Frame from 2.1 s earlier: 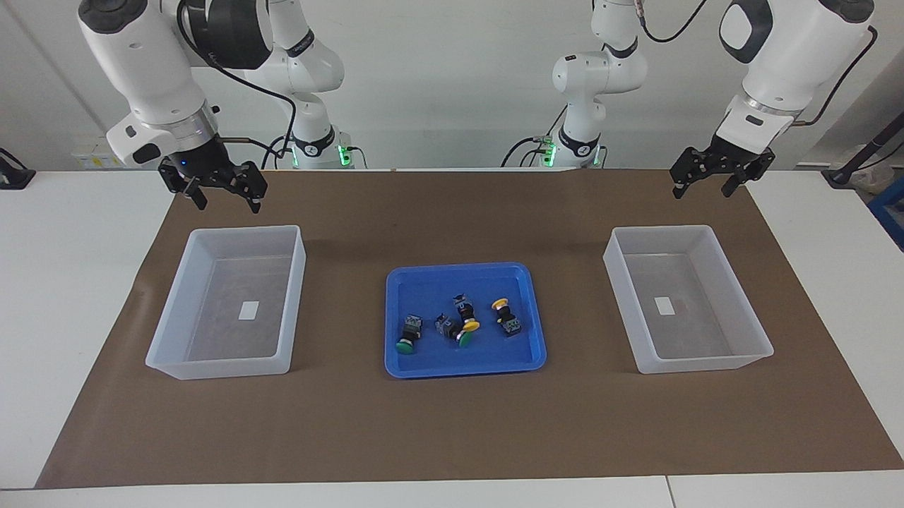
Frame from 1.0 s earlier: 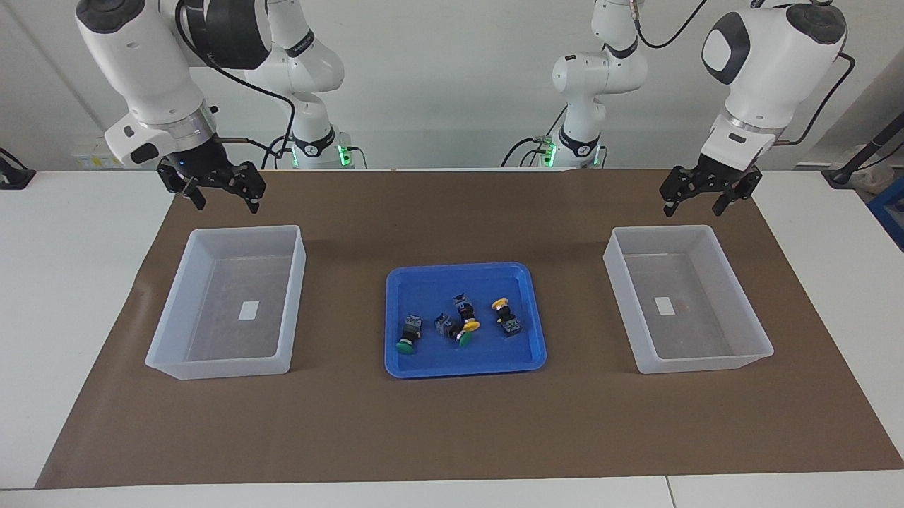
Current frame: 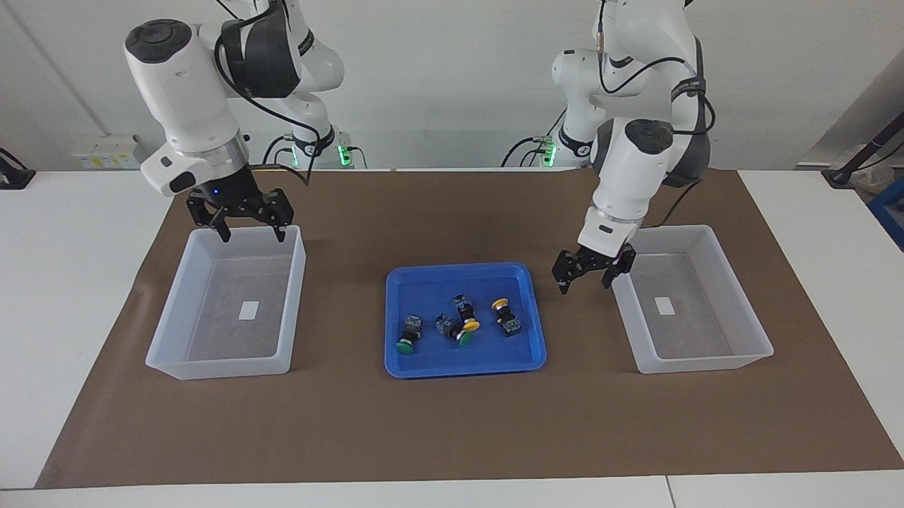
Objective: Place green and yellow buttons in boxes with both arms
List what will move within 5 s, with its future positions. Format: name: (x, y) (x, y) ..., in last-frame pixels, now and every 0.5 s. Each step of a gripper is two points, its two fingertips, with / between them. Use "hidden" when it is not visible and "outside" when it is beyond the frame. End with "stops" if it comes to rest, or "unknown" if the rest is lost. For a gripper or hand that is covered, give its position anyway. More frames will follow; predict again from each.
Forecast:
green push button: (408, 334) (408, 334) (408, 334) (408, 334) (408, 334) (409, 335) (398, 334) (330, 316) (258, 301) (225, 302) (220, 312)
yellow push button: (506, 316) (506, 316) (506, 316) (506, 316) (506, 316) (511, 320) (522, 315) (576, 303) (659, 297) (683, 304) (653, 312)
robot's left gripper: (564, 292)/(603, 287) (507, 312)/(544, 306) (499, 319)/(536, 313) (488, 321)/(525, 316) (490, 322)/(522, 316) (502, 324)/(514, 321) (508, 319)/(521, 315) (563, 297)/(576, 293) (654, 292)/(668, 289) (672, 304)/(685, 302) (645, 311)/(659, 310)
robot's right gripper: (229, 238)/(280, 238) (307, 272)/(354, 275) (359, 303)/(402, 308) (386, 314)/(428, 322) (398, 322)/(437, 330) (403, 326)/(428, 332) (405, 326)/(421, 330) (327, 304)/(344, 308) (256, 292)/(273, 295) (217, 294)/(234, 294) (211, 303)/(232, 303)

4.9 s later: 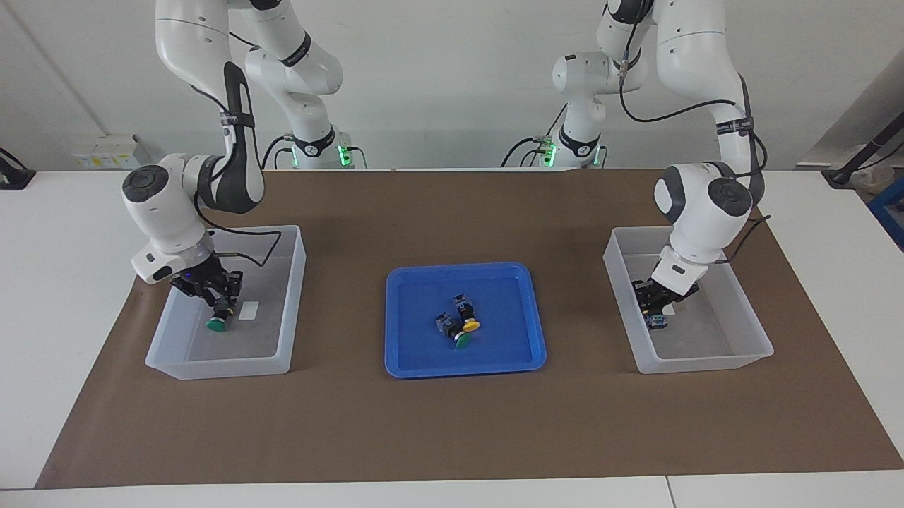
green push button: (452, 330) (452, 330) (452, 330) (452, 330) (452, 330) (452, 330) (452, 331) (443, 332) (414, 327) (344, 318) (285, 306)
robot's left gripper: (645, 311)/(658, 310) (646, 306)/(684, 303) (638, 295)/(679, 291) (543, 299)/(583, 294) (498, 308)/(537, 305) (464, 320)/(500, 318) (465, 321)/(502, 318) (466, 321)/(502, 318) (463, 319)/(500, 317) (435, 301)/(472, 302) (442, 304)/(477, 304)
robot's right gripper: (212, 303)/(232, 303) (207, 300)/(247, 299) (277, 298)/(323, 292) (354, 302)/(397, 291) (396, 313)/(436, 299) (415, 329)/(451, 313) (418, 334)/(454, 318) (428, 334)/(447, 326) (419, 328)/(432, 323) (336, 308)/(351, 306) (283, 294)/(298, 294)

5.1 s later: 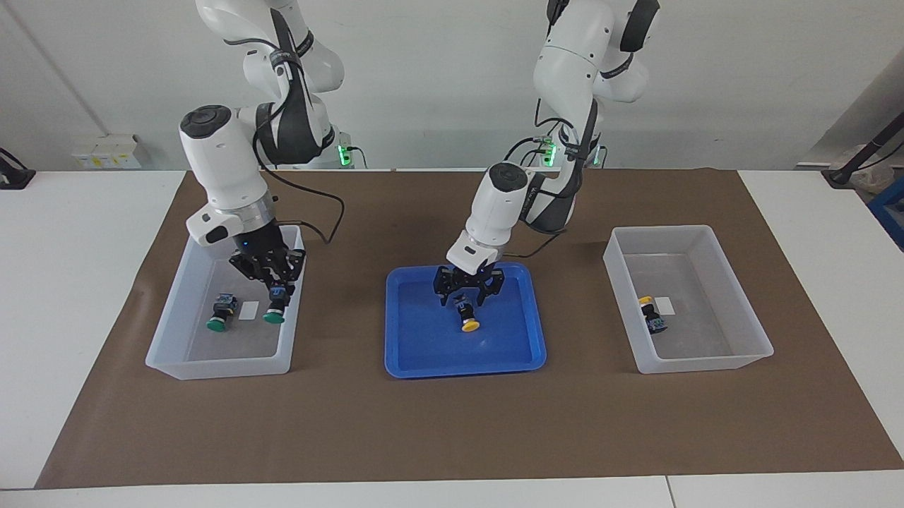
green push button: (275, 303) (245, 300) (247, 306) (254, 303) stops
yellow push button: (466, 313) (465, 311) (465, 312) (482, 317) (567, 272) (708, 246) (712, 266) (704, 292) (692, 317) stops
robot's left gripper: (443, 305)/(476, 305) (453, 310)/(467, 310) (454, 310)/(467, 310) (472, 312)/(485, 311) (548, 265)/(562, 263) (686, 239)/(700, 237) (690, 263)/(703, 262) (690, 289)/(703, 288) (679, 317)/(691, 315) (674, 312)/(701, 309) (718, 260)/(750, 259)
robot's right gripper: (274, 292)/(289, 292) (241, 288)/(255, 288) (243, 297)/(257, 296) (227, 297)/(262, 295) (203, 261)/(247, 261) (198, 236)/(246, 236) (189, 230)/(240, 230) (198, 228)/(249, 227) (204, 224)/(255, 224) (203, 218)/(254, 217) (196, 205)/(248, 205)

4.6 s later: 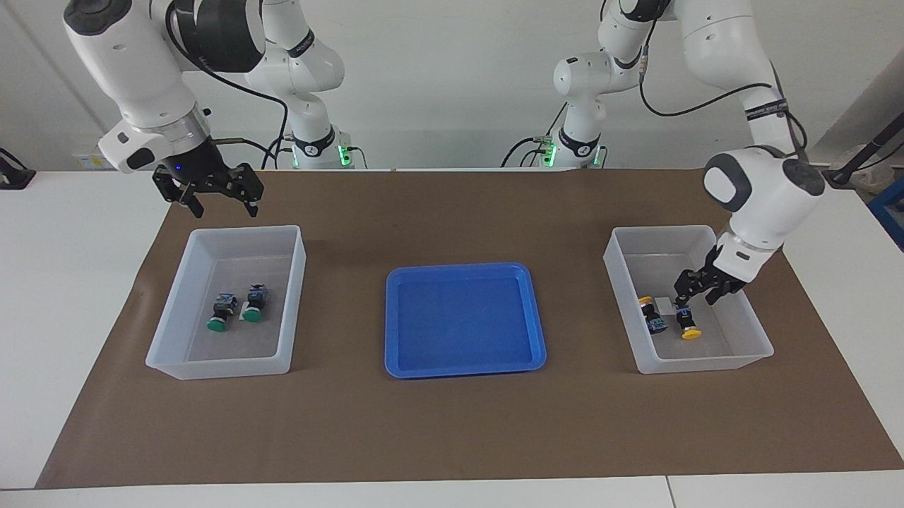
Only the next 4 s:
robot's left gripper: (683, 304)/(711, 302) (721, 248)/(754, 248) (704, 215)/(741, 215) (674, 213)/(712, 214) (670, 211)/(715, 211) (679, 215)/(726, 214) (684, 214)/(732, 213) stops

